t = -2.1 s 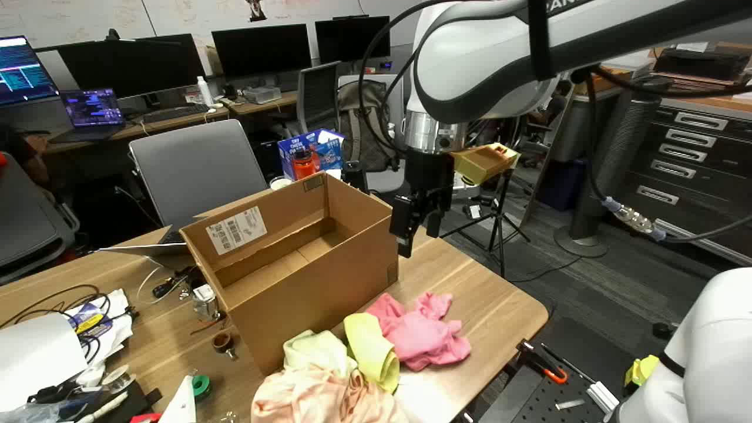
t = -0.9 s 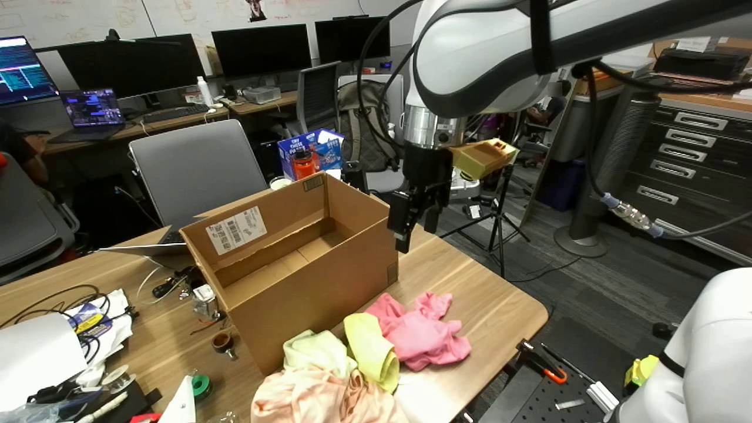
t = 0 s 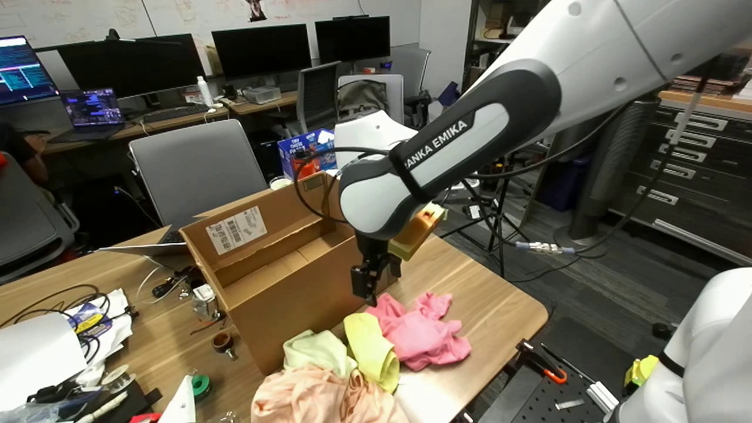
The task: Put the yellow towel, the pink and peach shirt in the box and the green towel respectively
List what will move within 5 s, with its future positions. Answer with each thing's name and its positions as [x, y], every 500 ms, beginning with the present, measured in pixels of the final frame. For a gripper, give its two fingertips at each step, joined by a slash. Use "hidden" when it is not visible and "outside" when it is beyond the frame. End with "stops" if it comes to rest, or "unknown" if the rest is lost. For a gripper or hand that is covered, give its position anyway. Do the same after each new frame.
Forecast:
gripper: [396, 276]/[374, 303] [390, 278]/[364, 301] [397, 289]/[369, 311] [387, 322]/[359, 347] [388, 337]/[362, 364] [392, 348]/[367, 375] [398, 349]/[374, 375] [392, 348]/[368, 375] [387, 345]/[364, 372] [400, 343]/[379, 369] [392, 349]/[381, 362]

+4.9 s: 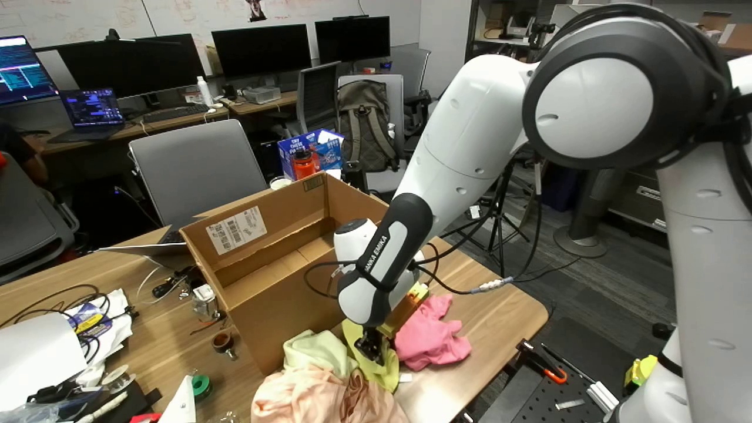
yellow towel: [371, 354] [369, 344] [364, 311] [350, 253] [336, 195] [328, 183] [329, 203] [327, 227] [324, 252] stops
gripper: [393, 349]/[381, 363] [382, 343]/[380, 346] [372, 304]/[369, 306] [362, 254]/[359, 256] [343, 182]/[340, 184] [333, 176]/[330, 179] [332, 196]/[329, 198] [334, 192]/[324, 200] [350, 186]/[326, 206] [360, 193]/[332, 216] [376, 203]/[345, 226]

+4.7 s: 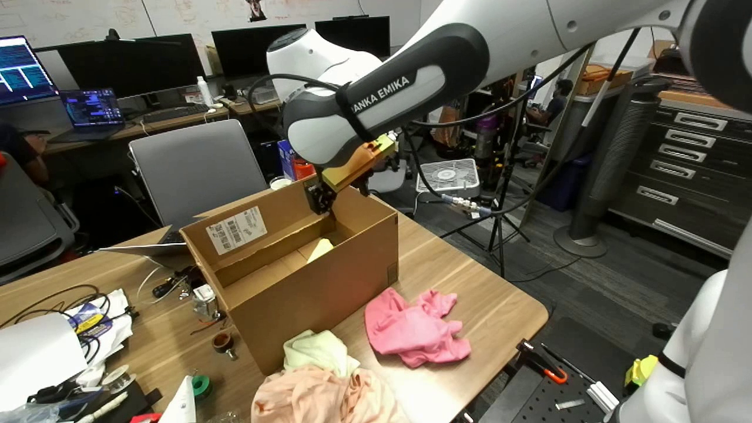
gripper: [364, 195]/[335, 217] [383, 213]/[351, 235] [401, 248]/[369, 270] [409, 276]/[376, 295] [414, 289]/[380, 307] [423, 289]/[389, 304] [428, 303]/[394, 317] [420, 314]/[387, 327] [421, 311]/[387, 320] [420, 303]/[387, 308] [426, 310]/[393, 316]

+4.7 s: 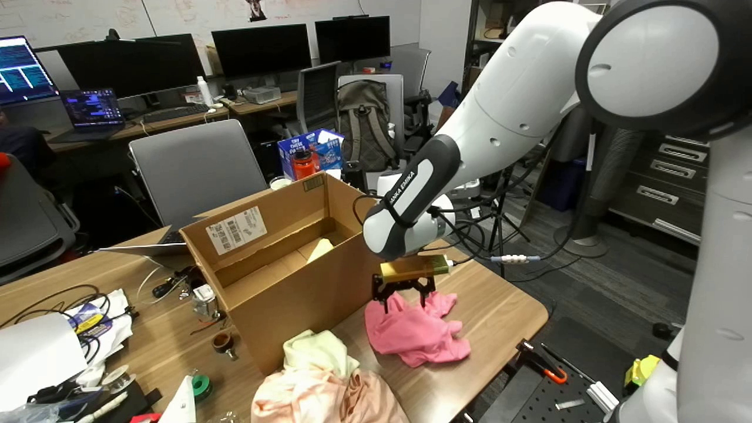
pink cloth: [416, 328] [416, 328] [416, 328] [415, 329] [413, 328] [410, 325] [407, 321] [406, 311] [407, 297] [397, 272] [373, 237]
gripper: [422, 305]/[388, 311] [432, 317]/[399, 324] [436, 330]/[404, 339] [428, 337]/[397, 348] [424, 338]/[395, 348] [411, 340]/[400, 344] [400, 331]/[397, 332] [399, 318]/[396, 319] [407, 302]/[404, 303] [395, 264]/[392, 265] [368, 221]/[365, 222]

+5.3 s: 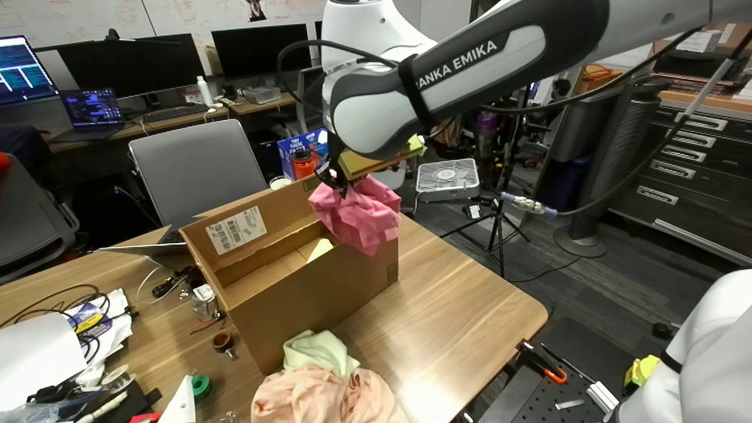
pink cloth: [357, 213] [338, 237] [321, 257] hidden hidden hidden hidden hidden hidden hidden hidden
gripper: [349, 194]/[346, 196] [314, 176]/[311, 178] [309, 177]/[290, 187] [325, 179]/[294, 199] [337, 206]/[307, 227] [352, 236]/[322, 261] [363, 277]/[333, 305] [366, 305]/[340, 337] [355, 327]/[332, 361] [352, 349]/[331, 387] [341, 364]/[320, 406]

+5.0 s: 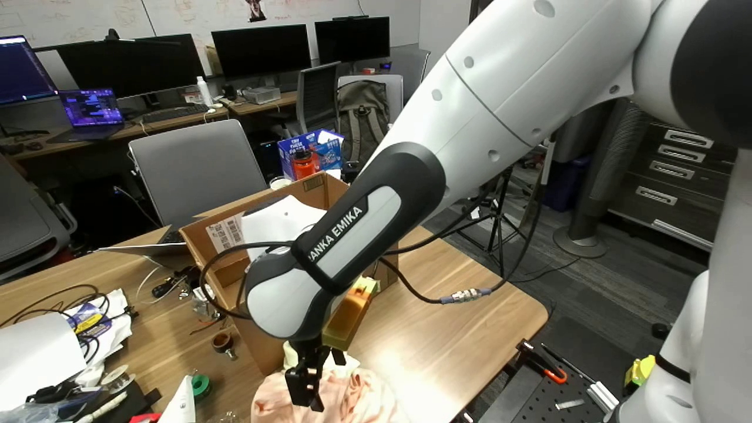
peach shirt: [328, 401] [328, 401] [328, 401] [328, 401] [328, 400] [327, 399] [327, 398] [323, 387] [321, 365] [316, 332] [311, 282]
gripper: [341, 364]/[320, 406] [343, 402]/outside [339, 412]/outside [333, 378]/[317, 419] [335, 375]/[318, 414] [332, 383]/[320, 411] [328, 378]/[326, 382] [323, 335]/[321, 337] [312, 297]/[311, 298] [301, 254]/[299, 256] [295, 199]/[293, 201]

